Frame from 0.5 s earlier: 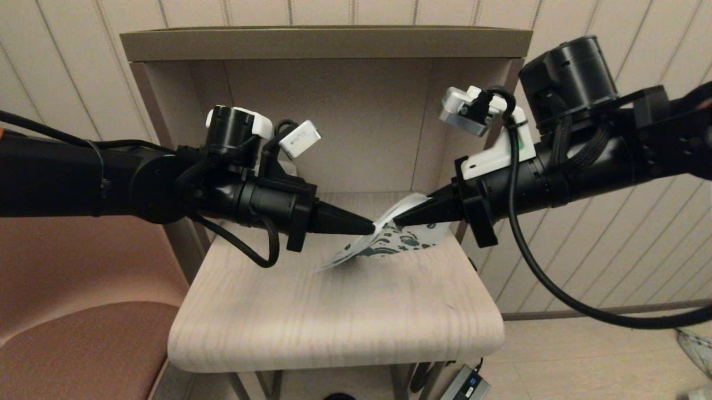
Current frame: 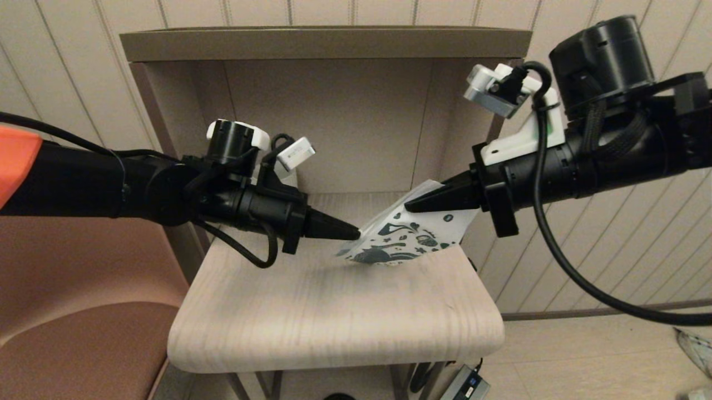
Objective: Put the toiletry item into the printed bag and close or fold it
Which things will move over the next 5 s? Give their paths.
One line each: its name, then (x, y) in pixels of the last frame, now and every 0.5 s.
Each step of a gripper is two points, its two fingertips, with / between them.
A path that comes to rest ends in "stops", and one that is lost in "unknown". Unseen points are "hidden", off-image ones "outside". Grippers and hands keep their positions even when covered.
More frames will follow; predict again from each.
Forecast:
white paper bag with teal print: (407, 229) (401, 221) (394, 214) (390, 211) (391, 224) (393, 238) (394, 244) stops
robot's left gripper: (359, 231)/(360, 232) (361, 232)/(361, 233) (338, 212)/(339, 212) (326, 208)/(330, 213) (323, 204)/(334, 216) (317, 200)/(332, 215) (293, 186)/(316, 206) (296, 210)/(298, 211) (302, 257)/(303, 259) (165, 273)/(167, 274) outside
robot's right gripper: (408, 207)/(409, 206) (412, 204)/(412, 202) (415, 186)/(415, 185) (400, 204)/(408, 192) (399, 215)/(414, 192) (399, 221)/(417, 193) (401, 226)/(420, 196) (407, 233)/(425, 200) (431, 256)/(447, 216) (542, 251)/(571, 220) (658, 381)/(705, 342)

